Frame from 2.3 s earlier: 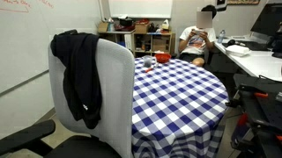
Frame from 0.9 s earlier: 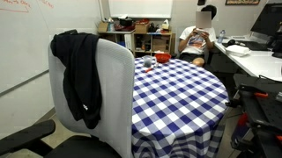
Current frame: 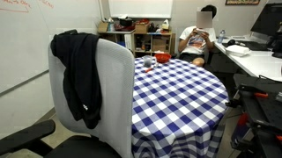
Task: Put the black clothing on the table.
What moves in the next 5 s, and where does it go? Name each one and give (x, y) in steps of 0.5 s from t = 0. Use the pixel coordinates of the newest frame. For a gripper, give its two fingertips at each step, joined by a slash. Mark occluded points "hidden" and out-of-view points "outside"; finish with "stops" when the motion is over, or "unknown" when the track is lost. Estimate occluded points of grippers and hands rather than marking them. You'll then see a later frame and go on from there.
black clothing: (79, 74) (79, 74) (79, 74) (79, 74) (79, 74) (79, 74) (79, 74) (79, 74) (78, 72) (74, 55) (81, 30)
gripper: outside outside (143, 3)/outside (118, 16)/outside (111, 31)/(96, 16) (102, 38)/(87, 25) (96, 42)/(80, 32) (93, 46)/(80, 39) (86, 41)/(83, 39) (77, 17)/(76, 16) outside

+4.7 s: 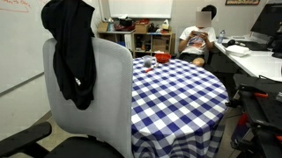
black clothing: (72, 47) (85, 22) (109, 6) (133, 14) (129, 37) (125, 61) (125, 74) (135, 74) (150, 77) (159, 87) (159, 87)
gripper: (76, 4)/(75, 3) outside outside outside outside (113, 35)/(112, 34) (120, 44)/(119, 43) (137, 45)/(137, 44) (162, 45)/(162, 45) (178, 37)/(176, 30) (180, 23)/(174, 12)

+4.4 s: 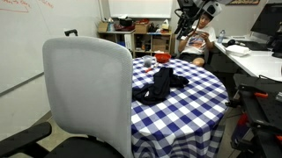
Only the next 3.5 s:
gripper: (176, 39)/(175, 34) (180, 26)/(176, 15) (188, 22)/(176, 11) (193, 24)/(175, 14) (184, 18)/(158, 9) (183, 14)/(160, 11) (180, 4)/outside (183, 2)/outside

